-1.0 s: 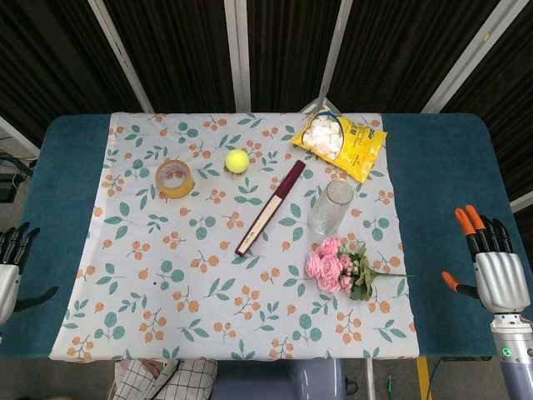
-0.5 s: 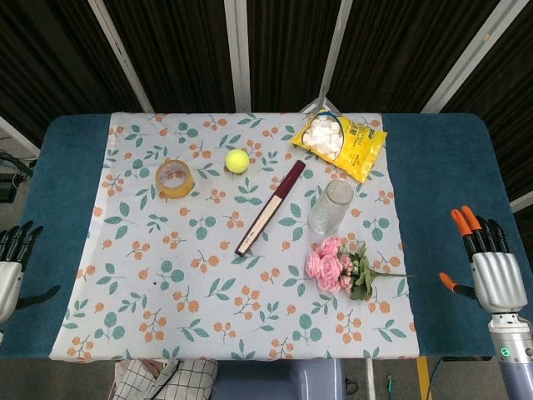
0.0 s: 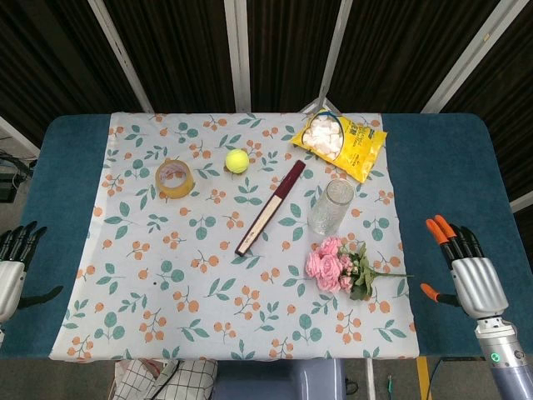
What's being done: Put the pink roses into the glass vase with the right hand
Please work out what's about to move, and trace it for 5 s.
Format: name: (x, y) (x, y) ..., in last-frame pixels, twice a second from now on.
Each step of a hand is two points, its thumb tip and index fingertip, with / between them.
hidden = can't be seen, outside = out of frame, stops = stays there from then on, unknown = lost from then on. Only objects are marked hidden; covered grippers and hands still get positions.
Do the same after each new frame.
pink rose bouquet: (345, 269) (345, 269) (345, 269) (344, 277) (348, 269) (405, 210) (434, 158) (427, 126) (398, 130) (382, 147) (370, 162)
right robot hand: (421, 285)/(427, 220) (372, 295)/(361, 234) (344, 294)/(329, 235) (343, 292)/(331, 255) (344, 272)/(336, 246) (398, 200)/(408, 172) (415, 152)/(431, 134) (404, 124)/(422, 111) (379, 126)/(396, 114) (367, 143)/(384, 129) (355, 159)/(373, 146)

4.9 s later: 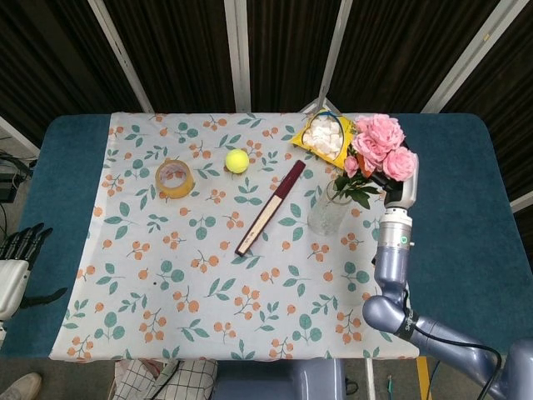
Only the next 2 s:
pink rose bouquet: (372, 160) (360, 171) (353, 168) (347, 168) (347, 166)
right robot hand: (358, 156)/(376, 143) (344, 169)/(363, 157) (337, 173)/(377, 125) (335, 195)/(373, 137) (360, 226)/(391, 162)

